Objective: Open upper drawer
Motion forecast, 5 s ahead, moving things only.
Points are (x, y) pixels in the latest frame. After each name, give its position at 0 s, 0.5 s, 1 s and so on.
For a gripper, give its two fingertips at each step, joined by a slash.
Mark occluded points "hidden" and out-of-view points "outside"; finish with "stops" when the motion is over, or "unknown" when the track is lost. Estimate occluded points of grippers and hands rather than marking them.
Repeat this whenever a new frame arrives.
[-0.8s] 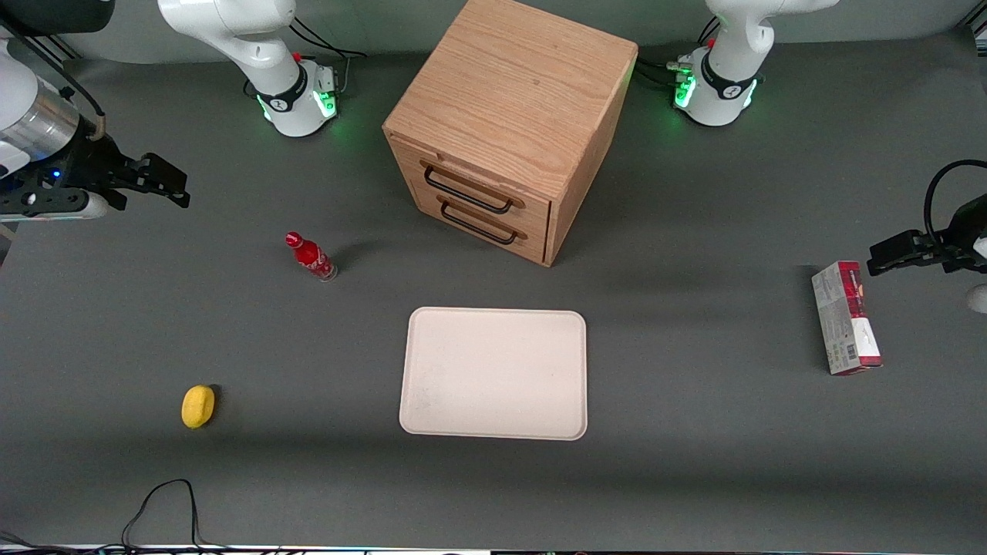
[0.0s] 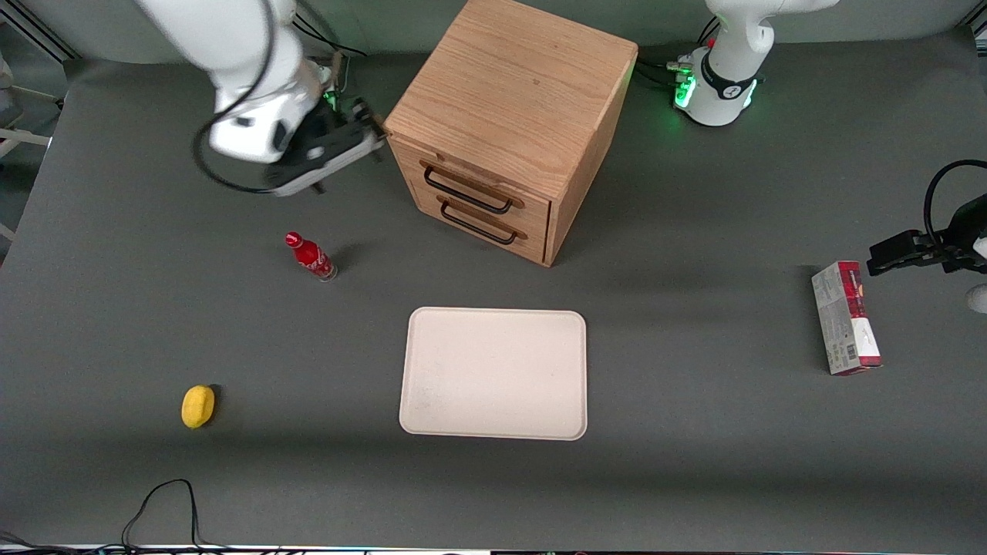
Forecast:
upper wooden drawer with black handle: (501, 126) (501, 126) (501, 127) (499, 130) (498, 133) (499, 130) (492, 143) (471, 183) (449, 224) (441, 239) (441, 239)
left gripper: (382, 140)/(375, 120) (440, 167)/(427, 150) (484, 187)/(467, 174) (484, 191)/(466, 179) (484, 194)/(466, 184) (476, 200)/(458, 189) (471, 216)/(452, 205) (441, 255)/(421, 244) (389, 291)/(368, 279) (312, 283)/(294, 269) (220, 233)/(212, 214)

